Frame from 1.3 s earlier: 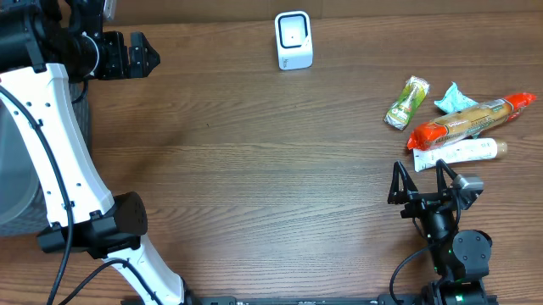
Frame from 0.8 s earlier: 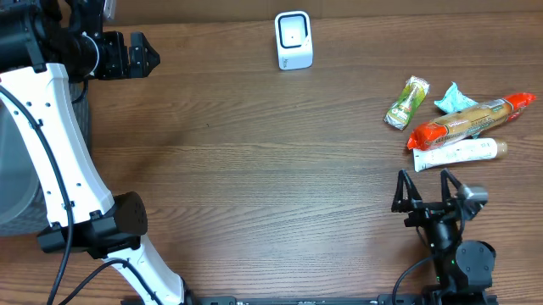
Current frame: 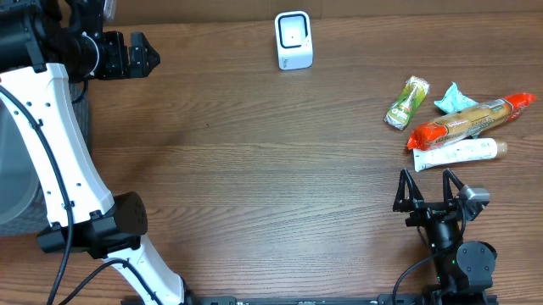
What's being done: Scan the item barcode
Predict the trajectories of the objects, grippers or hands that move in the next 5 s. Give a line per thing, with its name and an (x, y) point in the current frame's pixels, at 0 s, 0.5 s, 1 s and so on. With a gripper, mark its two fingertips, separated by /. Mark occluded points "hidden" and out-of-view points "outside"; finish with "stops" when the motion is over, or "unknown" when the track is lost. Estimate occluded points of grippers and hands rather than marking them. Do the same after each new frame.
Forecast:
left gripper: (158, 59)/(160, 59) (158, 59)/(160, 59) (156, 63)/(160, 65) (143, 87)/(164, 92) (120, 134)/(183, 141) (139, 170)/(196, 174) (139, 176)/(196, 178) stops

